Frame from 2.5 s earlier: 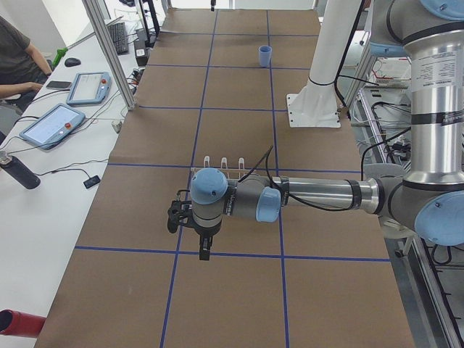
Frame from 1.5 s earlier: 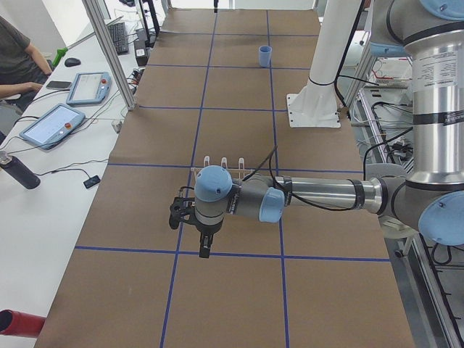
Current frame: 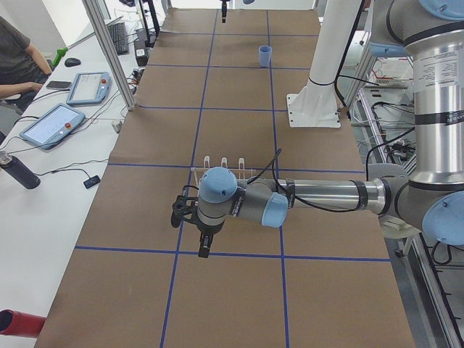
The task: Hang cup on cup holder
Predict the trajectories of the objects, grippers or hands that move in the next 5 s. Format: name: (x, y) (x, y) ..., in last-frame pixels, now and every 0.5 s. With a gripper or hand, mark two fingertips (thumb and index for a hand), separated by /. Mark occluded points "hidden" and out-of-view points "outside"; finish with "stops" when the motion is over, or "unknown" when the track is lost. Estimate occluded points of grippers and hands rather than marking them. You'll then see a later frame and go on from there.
light blue cup: (265, 56) (265, 56) (265, 56) (265, 56) (265, 56) (265, 56) (265, 53) (262, 50) (255, 47) (249, 49) (243, 52)
hand on the left: (40, 85)/(44, 88) (37, 80)/(42, 84) (35, 75)/(40, 80) (36, 70)/(41, 76) (45, 68)/(49, 72) (53, 65)/(57, 68) (53, 66)/(57, 69) (52, 66)/(56, 69) (49, 68)/(53, 70) (46, 74)/(50, 77) (42, 80)/(46, 83)
hand on the right: outside outside outside (44, 66)/(48, 70) (55, 56)/(60, 56) (66, 47)/(71, 44) (61, 50)/(67, 48) (58, 53)/(63, 51) (58, 54)/(62, 52) outside outside
robot's left gripper: (203, 252)/(209, 226) (204, 255)/(209, 228) (204, 254)/(209, 228) (204, 254)/(209, 227) (204, 254)/(209, 228) (204, 254)/(209, 228) (204, 253)/(209, 227) (204, 251)/(210, 225) (198, 229)/(203, 203) (182, 181)/(187, 158) (178, 153)/(182, 130)
robot's right gripper: (223, 23)/(223, 18) (242, 30)/(241, 25) (252, 41)/(250, 37) (261, 46)/(258, 41) (266, 49)/(261, 45) (265, 50)/(261, 46) (263, 49)/(262, 48) (260, 41)/(260, 41) (250, 42)/(250, 42) (236, 47)/(236, 47) (238, 49)/(238, 49)

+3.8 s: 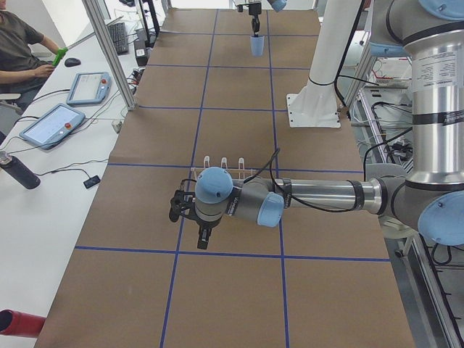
light blue cup: (257, 46) (251, 48) (245, 51) (239, 54) (240, 53) (242, 50) (244, 46) (246, 42) (248, 39) stops
hand on the left: (50, 66)/(54, 68) (47, 72)/(51, 75) (43, 78)/(47, 81) (40, 84)/(44, 88) stops
robot's left gripper: (202, 241)/(208, 215) (187, 195)/(192, 172) (178, 160)/(182, 138) (179, 141)/(184, 119) (192, 120)/(197, 99) (208, 94)/(207, 72) (218, 81)/(215, 60) (226, 70)/(222, 48) (233, 61)/(227, 41) (239, 58)/(232, 39) (244, 56)/(237, 37)
robot's right gripper: (255, 39)/(255, 39) (239, 46)/(239, 46) (236, 48)/(236, 48) (239, 52)/(239, 52) (241, 54)/(241, 54) (245, 51)/(245, 51) (248, 49)/(249, 49) (248, 45)/(249, 46) (253, 43)/(253, 44) stops

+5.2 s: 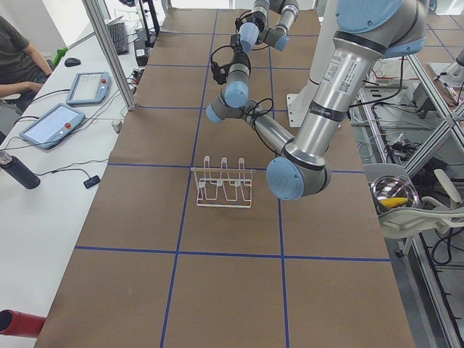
light blue cup: (248, 36) (248, 35) (247, 35) (245, 41) (242, 46) (231, 58) (213, 76) (201, 94) (191, 113) (186, 130) (195, 136)
robot's left gripper: (245, 55)/(238, 36) (248, 52)/(242, 34) (248, 51)/(242, 34) (248, 49)/(244, 34) (247, 52)/(243, 37) (225, 78)/(224, 61) (203, 89)/(203, 70) (195, 111)/(193, 92) (189, 125)/(186, 107) (192, 136)/(191, 120) (209, 144)/(207, 130)
robot's right gripper: (250, 42)/(251, 43) (249, 43)/(249, 44) (249, 41)/(250, 42) (248, 39)/(251, 45) (243, 30)/(250, 49) (235, 39)/(238, 54) (222, 44)/(221, 51) (215, 40)/(213, 41) (211, 35)/(208, 31) (208, 31)/(206, 26) (209, 30)/(205, 24)

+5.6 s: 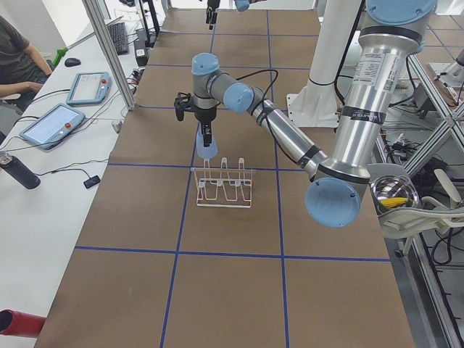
light blue cup: (207, 144) (203, 148) (202, 151) (202, 153) (203, 157) (205, 160) (208, 165) hidden hidden hidden hidden
robot's left gripper: (206, 146)/(205, 134) (203, 150)/(202, 138) (201, 152)/(200, 139) (202, 154)/(201, 142) (204, 160)/(203, 149) (204, 163)/(203, 151) (204, 160)/(204, 144) (196, 162)/(200, 145) (179, 193)/(188, 174) (168, 232)/(178, 207) (169, 221)/(177, 196)
robot's right gripper: (209, 30)/(206, 24) (209, 30)/(206, 25) (209, 30)/(206, 25) (209, 30)/(206, 25) (209, 30)/(206, 24) (209, 30)/(206, 24) (210, 28)/(208, 23) (210, 18)/(209, 13) (213, 8)/(211, 2) (215, 7)/(213, 0) (216, 9)/(215, 3)

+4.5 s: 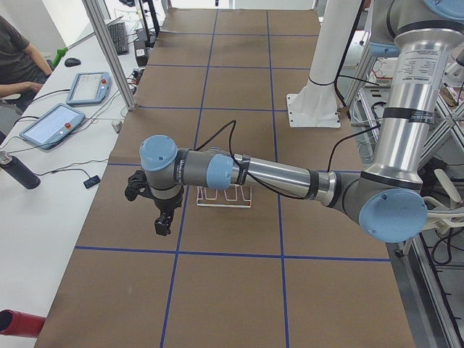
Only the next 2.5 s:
robot's left gripper: (168, 231)/(178, 207) (169, 221)/(178, 196) (172, 219)/(181, 194) stops

